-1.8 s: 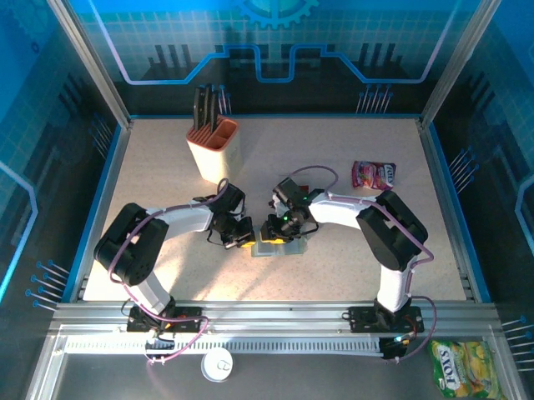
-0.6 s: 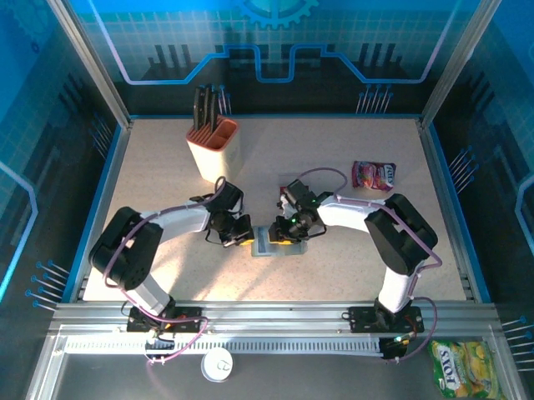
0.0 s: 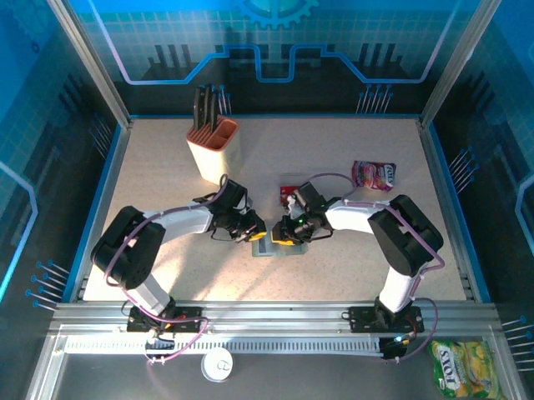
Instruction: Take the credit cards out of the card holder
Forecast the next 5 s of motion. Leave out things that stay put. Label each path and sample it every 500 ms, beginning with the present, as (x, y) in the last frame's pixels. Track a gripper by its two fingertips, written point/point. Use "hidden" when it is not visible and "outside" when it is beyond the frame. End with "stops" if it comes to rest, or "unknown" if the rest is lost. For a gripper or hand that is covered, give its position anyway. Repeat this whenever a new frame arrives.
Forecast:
robot's left gripper: (262, 235)/(265, 233) (264, 240)/(268, 237) (266, 239)/(269, 238) (278, 230)/(281, 228) (285, 234)/(292, 231) (285, 234)/(294, 229) (285, 226)/(294, 222) (275, 228)/(281, 224) (260, 235)/(261, 235) (257, 240)/(257, 240) (255, 241)/(255, 240)
robot's right gripper: (274, 240)/(280, 242) (274, 240)/(280, 242) (274, 239)/(280, 241) (284, 224)/(290, 227) (295, 225)/(302, 227) (297, 224)/(303, 227) (296, 216)/(303, 219) (288, 224)/(295, 227) (274, 232)/(281, 234) (269, 234)/(276, 236) (269, 237)/(275, 238)

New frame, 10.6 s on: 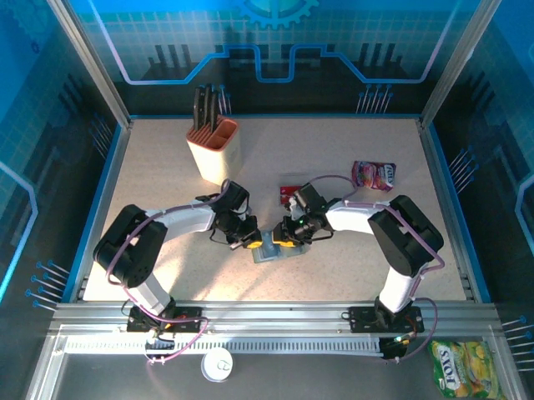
blue credit card: (270, 244) (270, 246) (270, 246) (270, 246) (269, 245) (269, 244) (273, 242) (283, 235) (290, 218) (297, 204) (296, 181)
robot's right gripper: (274, 241)/(281, 244) (275, 243)/(281, 246) (274, 244)/(281, 246) (274, 245)/(280, 246) (272, 243)/(276, 245) (273, 243)/(276, 244) (276, 242)/(277, 242) (286, 236)/(286, 236) (294, 219)/(294, 219) (304, 205)/(304, 204) (302, 178)/(302, 177)

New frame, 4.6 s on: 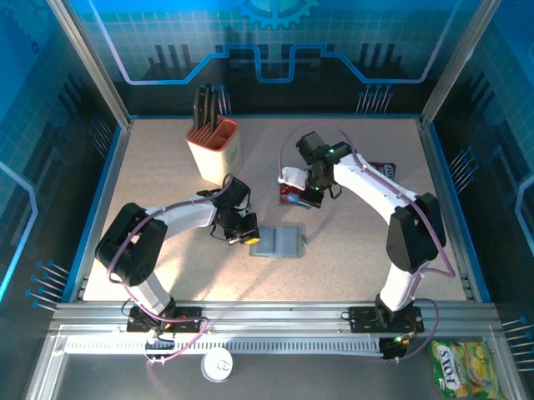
blue credit card: (299, 202) (295, 176) (294, 178) stops
robot's right gripper: (304, 200)/(304, 200) (301, 174)/(301, 174) (299, 173)/(299, 172) (300, 170)/(301, 164) (291, 175)/(295, 168) (274, 208)/(279, 205) (268, 227)/(271, 227) (268, 237)/(274, 238) (265, 240)/(272, 242) (268, 242)/(274, 244) (270, 242)/(277, 243)

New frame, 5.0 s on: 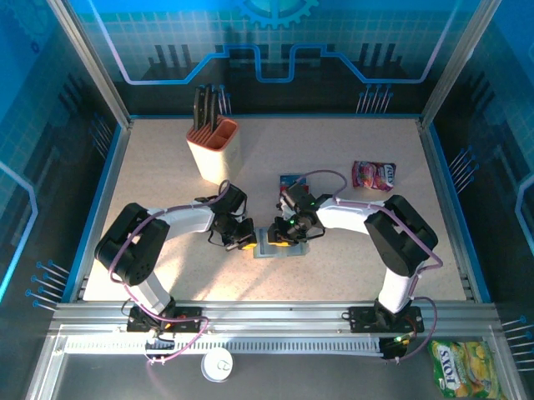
robot's left gripper: (254, 246)/(254, 246) (254, 246)/(254, 246) (253, 241)/(258, 239) (260, 242)/(266, 239) (264, 241)/(269, 238) (267, 241)/(271, 238) (270, 237)/(273, 235) (280, 235)/(283, 233) (289, 236)/(295, 233) (288, 233)/(295, 229) (285, 228)/(292, 224)
robot's right gripper: (270, 242)/(277, 243) (273, 243)/(279, 244) (274, 242)/(280, 244) (275, 240)/(279, 243) (275, 240)/(279, 243) (275, 240)/(279, 243) (279, 238)/(284, 241) (291, 230)/(295, 233) (298, 227)/(302, 230) (297, 223)/(302, 226) (295, 218)/(299, 221)

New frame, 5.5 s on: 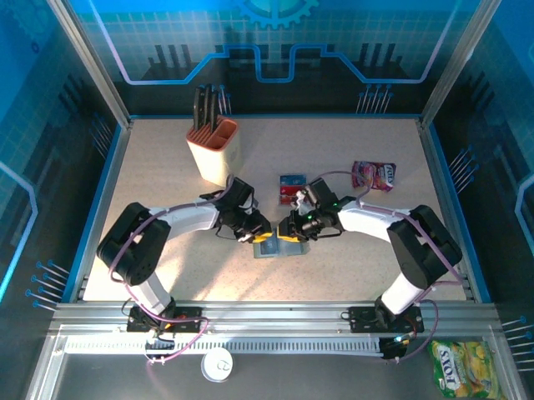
robot's left gripper: (266, 237)/(271, 235) (259, 240)/(259, 240) (261, 238)/(261, 238) (260, 242)/(260, 242) (259, 242)/(260, 242) (259, 242)/(260, 242) (260, 240)/(260, 240) (262, 244)/(262, 243) stops

